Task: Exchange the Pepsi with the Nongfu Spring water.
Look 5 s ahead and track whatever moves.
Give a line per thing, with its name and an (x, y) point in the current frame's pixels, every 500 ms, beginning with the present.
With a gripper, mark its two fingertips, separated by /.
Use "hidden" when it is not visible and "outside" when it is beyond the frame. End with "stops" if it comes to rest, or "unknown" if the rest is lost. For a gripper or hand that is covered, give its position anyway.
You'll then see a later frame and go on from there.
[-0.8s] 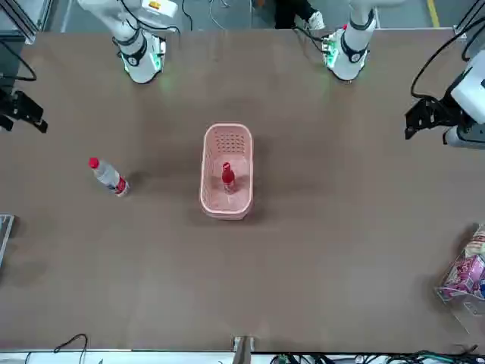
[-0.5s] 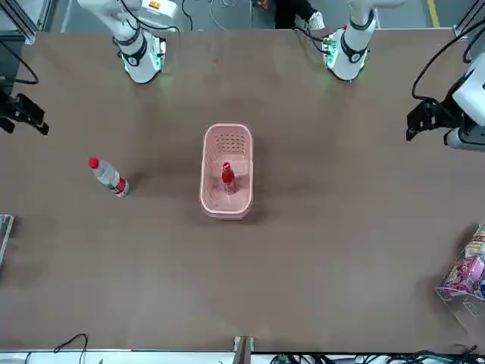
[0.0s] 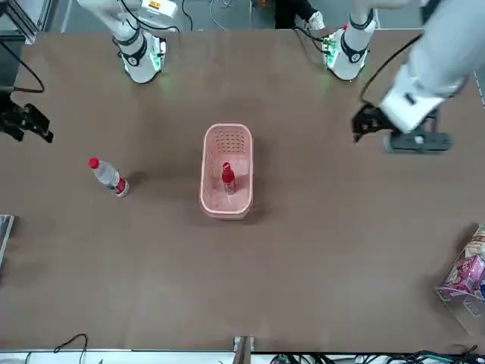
small red soda bottle: (228, 178) (228, 178) (228, 178) (228, 178) (228, 178) (228, 178) (228, 178) (229, 178) (229, 176) (230, 172) (241, 167)
left gripper: (51, 142)/(20, 140) (73, 160)/(47, 158) (90, 169)/(69, 167) (100, 166)/(80, 164) (103, 166)/(83, 164) (106, 165)/(86, 164) (103, 166)/(88, 164) (103, 166)/(89, 164) (102, 166)/(88, 164) (101, 167)/(87, 164) (105, 164)/(91, 161)
right gripper: (355, 142)/(388, 144) (282, 138)/(311, 140) (232, 141)/(258, 143) (219, 156)/(242, 158) (218, 163)/(240, 164) (218, 169)/(238, 170) (219, 168)/(237, 169) (221, 169)/(235, 170) (222, 167)/(235, 167) (223, 161)/(236, 161) (234, 154)/(248, 155)

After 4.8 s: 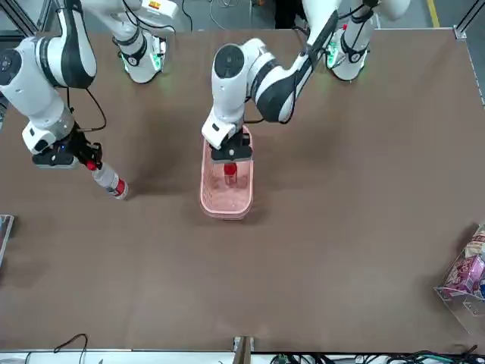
small red soda bottle: (230, 169) (257, 165) (283, 160) (326, 173) (351, 179) (353, 184) stops
clear water bottle with red cap: (108, 180) (120, 172) (133, 165) (162, 142) (193, 124) (220, 132) (229, 150) (231, 161) stops
left gripper: (100, 168)/(86, 165) (113, 159)/(99, 156) (125, 150)/(111, 148) (157, 125)/(143, 123) (191, 100)/(176, 99) (222, 113)/(209, 113) (233, 138)/(221, 138) (236, 149)/(223, 150) (237, 150)/(222, 151) (240, 152)/(218, 153) (213, 174)/(190, 174)
right gripper: (224, 157)/(236, 157) (251, 151)/(264, 152) (278, 144)/(293, 146) (325, 160)/(338, 164) (353, 166)/(366, 171) (356, 173)/(368, 177) (352, 175)/(367, 180) (352, 173)/(373, 179) (362, 168)/(388, 172) (375, 156)/(405, 158) (394, 135)/(429, 135)

